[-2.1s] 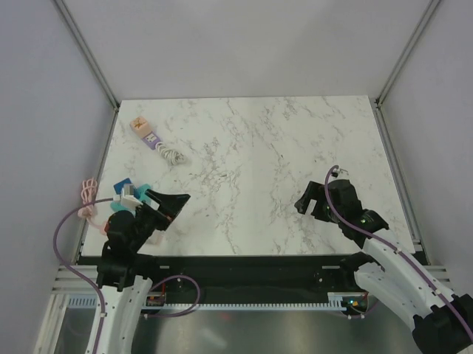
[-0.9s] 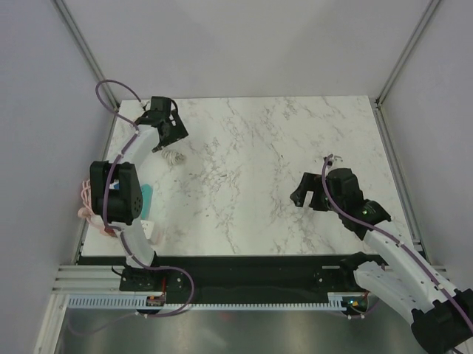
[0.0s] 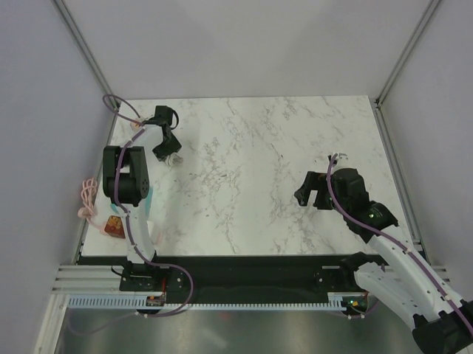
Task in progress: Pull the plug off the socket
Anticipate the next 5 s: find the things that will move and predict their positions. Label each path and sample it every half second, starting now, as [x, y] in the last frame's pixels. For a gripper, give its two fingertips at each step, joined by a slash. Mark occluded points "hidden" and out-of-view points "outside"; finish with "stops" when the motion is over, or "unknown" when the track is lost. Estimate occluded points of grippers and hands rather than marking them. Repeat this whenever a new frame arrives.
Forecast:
peach cube plug: [140, 127] [166, 143] [218, 179] [230, 187] [230, 187] [230, 187] hidden hidden [239, 187] stops
robot's left gripper: [165, 160]/[176, 153] [183, 178]/[195, 173] [220, 229]/[234, 229] [217, 222]/[240, 224] [201, 205]/[216, 199] [199, 210]/[212, 205] [202, 218]/[214, 213] [204, 220]/[218, 214] [210, 222]/[226, 216] [220, 217]/[235, 210] [226, 212]/[236, 207]
robot's right gripper: [295, 193]/[319, 195] [296, 193]/[320, 196] [294, 196]/[318, 198] [290, 201]/[313, 202] [244, 191]/[269, 190] [218, 183]/[243, 182] [221, 188]/[244, 187] [221, 188]/[239, 187] [231, 187]/[248, 187] [233, 189]/[249, 190] [232, 190]/[248, 191]

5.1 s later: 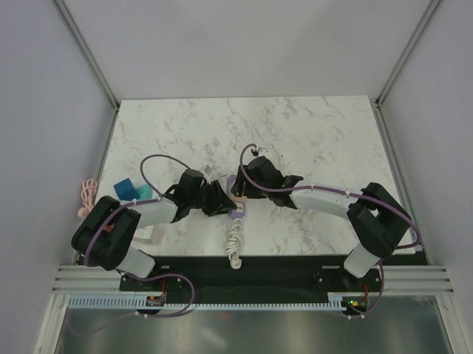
purple power strip: [236, 196] [239, 195] [242, 192] [242, 187] [236, 186] [233, 185] [237, 183] [247, 171] [252, 137] [251, 126] [251, 126]
peach cube plug: [238, 191] [242, 190] [245, 186] [247, 180] [254, 173] [272, 179] [291, 185] [295, 187] [292, 189] [282, 195] [285, 194]
robot's left gripper: [228, 210]/[236, 206] [235, 208]/[239, 205] [237, 204]/[241, 201] [237, 201]/[242, 198] [233, 199]/[238, 195] [228, 198]/[233, 194] [230, 197]/[235, 195] [241, 185]/[246, 182] [250, 142]/[253, 138] [243, 138]/[254, 127] [218, 140]/[235, 127]
robot's right gripper: [232, 190]/[248, 191] [235, 188]/[251, 189] [240, 185]/[256, 186] [241, 183]/[257, 184] [247, 162]/[262, 165] [269, 181]/[285, 184] [286, 187]/[302, 190] [289, 186]/[305, 190] [286, 187]/[302, 190] [270, 201]/[285, 199] [279, 194]/[296, 193]

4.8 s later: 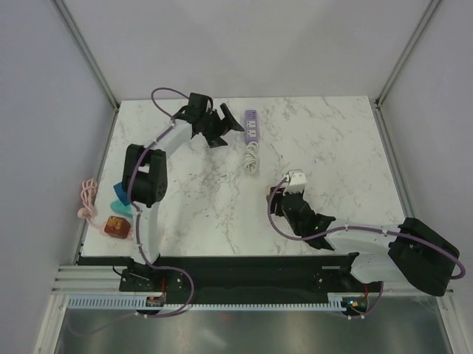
peach cube plug: [276, 195] [290, 197] [294, 202] [293, 209] [293, 209] [293, 209] [293, 209] [293, 209] hidden [293, 209] [293, 209]
teal triangular socket: [135, 201] [135, 201] [135, 201] [135, 201] [135, 201] [135, 201] [135, 201] [144, 200] [173, 199] [187, 194] [191, 193]
blue cube plug: [126, 191] hidden [126, 191] [126, 191] [126, 191] [126, 191] [127, 192] [137, 190] [168, 187] [182, 183] [187, 181]
robot's left gripper: [228, 143]/[243, 130] [204, 160]/[223, 150] [188, 193]/[208, 180] [142, 200]/[158, 180] [125, 201]/[138, 179] [119, 199]/[130, 177] [117, 202]/[134, 184] [128, 198]/[143, 185] [160, 190]/[178, 184] [172, 185]/[189, 180] [177, 184]/[194, 180]
robot's right gripper: [268, 196]/[284, 193] [281, 196]/[298, 195] [277, 189]/[302, 189] [265, 189]/[289, 186] [253, 203]/[275, 197] [252, 207]/[273, 198] [249, 207]/[270, 198] [246, 206]/[267, 199] [223, 208]/[241, 206] [200, 200]/[215, 202] [195, 191]/[208, 193]

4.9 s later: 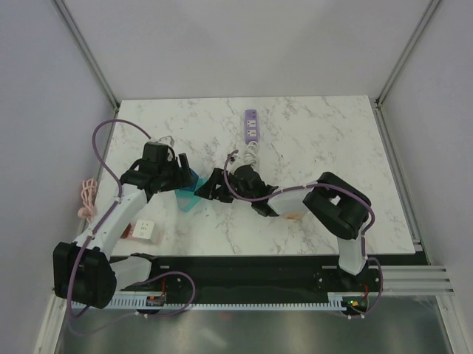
blue cube plug: [187, 181] [186, 180] [187, 180] [188, 180] [188, 181] [188, 185] [187, 188] [183, 186] [181, 188] stops
robot's left gripper: [176, 184]/[194, 180] [177, 186]/[194, 182] [177, 185]/[194, 182] [179, 186]/[196, 182] [179, 186]/[195, 183] [179, 187]/[196, 183] [181, 186]/[195, 184] [177, 183]/[192, 181] [173, 186]/[189, 183] [171, 186]/[186, 183] [169, 186]/[185, 183]
robot's right gripper: [196, 193]/[209, 195] [198, 188]/[206, 189] [198, 183]/[207, 185] [200, 180]/[205, 181] [201, 183]/[205, 184] [202, 184]/[205, 186] [201, 190]/[204, 191] [197, 185]/[202, 186] [194, 187]/[200, 188] [192, 186]/[198, 188] [191, 186]/[196, 188]

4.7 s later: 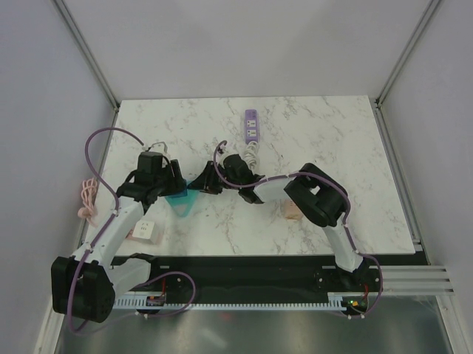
teal triangular socket: [183, 198] [185, 196] [187, 194] [189, 192] [190, 178] [196, 154] stops
blue cube plug: [177, 188] [182, 187] [187, 185] [189, 181] [186, 176] [193, 183] [200, 188] [197, 190] [196, 190] [202, 193] [218, 198]
robot's left gripper: [169, 186]/[185, 183] [166, 186]/[182, 183] [170, 186]/[186, 184] [181, 177]/[196, 176] [174, 173]/[190, 172] [185, 182]/[200, 181] [193, 186]/[207, 185] [190, 189]/[204, 187] [187, 188]/[202, 186] [196, 191]/[210, 189] [207, 194]/[220, 191]
robot's right gripper: [191, 187]/[197, 188] [189, 186]/[195, 188] [192, 185]/[197, 188] [196, 180]/[201, 183] [195, 171]/[200, 175] [202, 145]/[207, 149] [199, 144]/[212, 151] [210, 141]/[229, 147] [227, 163]/[248, 164] [250, 190]/[271, 191] [248, 187]/[269, 188]

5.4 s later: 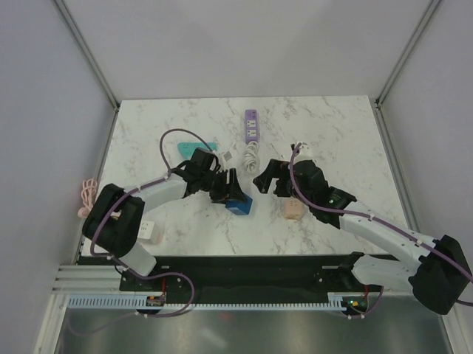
blue cube plug: [239, 204] [248, 202] [250, 205] [251, 206] [251, 206] [251, 206] [251, 206] [251, 206] [251, 206] hidden [251, 206]
pink power strip: [133, 233] [133, 233] [133, 233] [133, 233] [133, 233] [133, 233] [133, 233] [133, 233] [133, 233] [148, 224] [167, 212]
dark red cube plug: [117, 226] hidden hidden [117, 226] [117, 226] [117, 226] [117, 226] [117, 226] [117, 226] [135, 215] [157, 201]
white cube plug: [145, 231] [145, 231] [145, 231] [145, 231] [145, 231] [145, 231] [145, 231] [145, 231] [145, 231] [157, 224] [172, 218]
robot's left gripper: [234, 202]/[246, 200] [246, 201]/[256, 197] [241, 206]/[256, 200] [218, 195]/[239, 189] [142, 206]/[162, 187] [112, 227]/[126, 203] [111, 234]/[121, 211] [118, 240]/[126, 220] [120, 237]/[126, 222] [132, 222]/[145, 210] [157, 200]/[172, 192]
robot's right gripper: [255, 180]/[276, 182] [258, 184]/[279, 186] [256, 186]/[278, 188] [255, 187]/[276, 189] [252, 190]/[273, 192] [240, 199]/[262, 198] [238, 205]/[259, 203] [233, 209]/[255, 206] [231, 213]/[252, 209] [220, 215]/[241, 211] [196, 203]/[218, 198]

